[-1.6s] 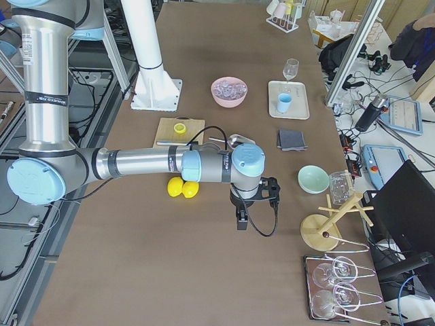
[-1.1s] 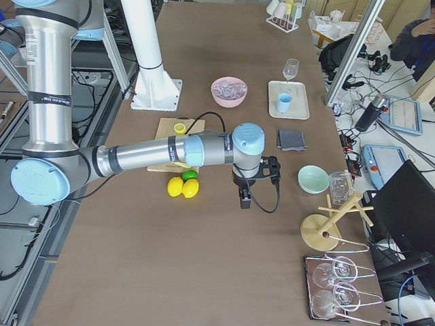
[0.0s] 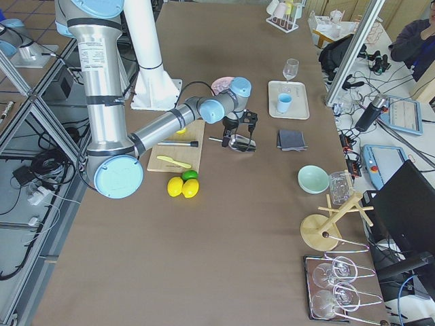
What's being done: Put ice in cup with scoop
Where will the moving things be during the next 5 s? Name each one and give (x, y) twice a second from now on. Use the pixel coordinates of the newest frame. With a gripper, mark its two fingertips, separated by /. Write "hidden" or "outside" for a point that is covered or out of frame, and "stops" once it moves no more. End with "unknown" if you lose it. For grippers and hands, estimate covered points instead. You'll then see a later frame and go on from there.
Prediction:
metal ice scoop: (237, 143) (237, 143) (237, 143) (237, 143) (237, 143) (237, 143) (237, 142) (240, 140) (245, 137) (253, 132) (256, 127)
robot's left gripper: outside (250, 5)/(244, 11) (250, 22)/(239, 25) (245, 39)/(232, 41) (239, 51)/(226, 51) (231, 65)/(217, 65) (229, 69)/(215, 70) (237, 70)/(223, 73) (238, 73)/(224, 75) (235, 76)/(222, 78) (235, 77)/(221, 79)
robot's right gripper: (228, 132)/(225, 146) (218, 132)/(215, 145) (216, 135)/(213, 147) (216, 134)/(214, 146) (215, 135)/(213, 146) (215, 137)/(213, 146) (214, 139)/(213, 143) (216, 139)/(215, 142) (224, 135)/(224, 138) (232, 137)/(233, 140) (233, 134)/(235, 136)

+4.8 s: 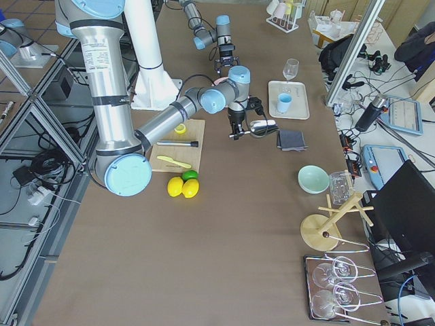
metal ice scoop: (258, 129) (254, 124) (250, 119) (245, 108) (240, 96) (228, 91) (223, 88) (221, 86) (219, 86) (217, 88) (219, 89)
robot's right gripper: (234, 136)/(236, 139) (232, 134)/(234, 137) (231, 129)/(235, 131) (234, 116)/(237, 117) (225, 101)/(229, 103) (211, 93)/(214, 94) (209, 83)/(212, 85) (208, 78)/(211, 80) (205, 80)/(209, 81) (203, 83)/(207, 85) (206, 86)/(209, 87)

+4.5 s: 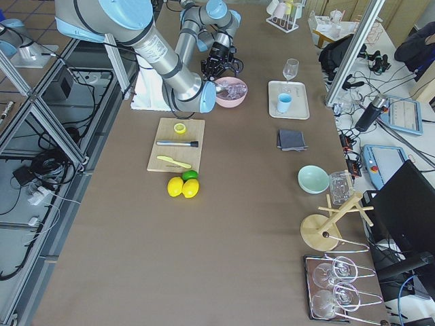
metal ice scoop: (217, 88) (219, 89) (221, 91) (223, 92) (224, 93) (224, 94) (223, 95) (223, 95) (223, 93) (223, 91) (224, 89)
robot's right gripper: (203, 83)/(207, 85) (206, 86)/(209, 87) (208, 87)/(211, 88) (210, 93)/(213, 94) (211, 97)/(214, 99) (210, 102)/(214, 103) stops

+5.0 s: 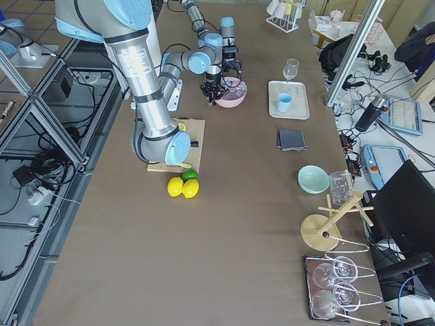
metal ice scoop: (224, 89) (225, 80) (228, 76) (240, 82) (252, 87) (260, 88) (267, 89) (268, 87) (270, 85) stops
robot's right gripper: (210, 104)/(214, 105) (210, 97)/(213, 98) (216, 95)/(220, 96) (224, 96)/(226, 98) (234, 99)/(236, 102) (245, 94)/(247, 97) (245, 87)/(245, 90) (249, 81)/(249, 84) (251, 77)/(251, 80) stops

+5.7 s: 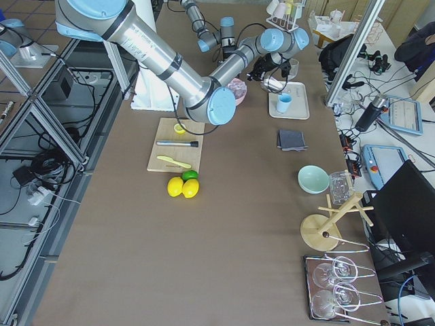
metal ice scoop: (271, 84) (269, 82) (267, 80) (260, 87) (252, 100) (243, 112) (241, 123) (242, 134) (242, 141) stops
robot's left gripper: (238, 78)/(224, 80) (238, 78)/(224, 80) (239, 78)/(225, 79) (239, 78)/(225, 79) (240, 77)/(226, 79) (241, 75)/(227, 77) (246, 72)/(232, 74) (248, 66)/(234, 70) (250, 58)/(237, 62) (254, 47)/(241, 52) (260, 34)/(248, 40)
robot's right gripper: (248, 76)/(248, 79) (247, 75)/(247, 78) (242, 78)/(243, 81) (242, 88)/(243, 91) (236, 98)/(236, 101) (219, 109)/(219, 112) (214, 125)/(215, 128) (218, 136)/(218, 140) (217, 140)/(217, 143) stops

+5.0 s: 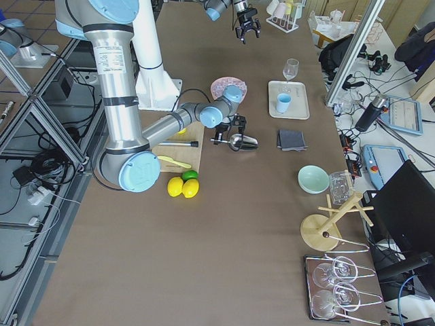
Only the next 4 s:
robot's left gripper: (260, 33)/(248, 39) (260, 19)/(250, 25) (255, 5)/(249, 11) outside outside outside stops
robot's right gripper: (216, 139)/(216, 143) (216, 134)/(216, 145) (216, 129)/(215, 143) (224, 129)/(223, 143) (235, 140)/(237, 156) (240, 165)/(245, 183) (237, 195)/(242, 217) (228, 214)/(230, 238) (226, 216)/(227, 241)

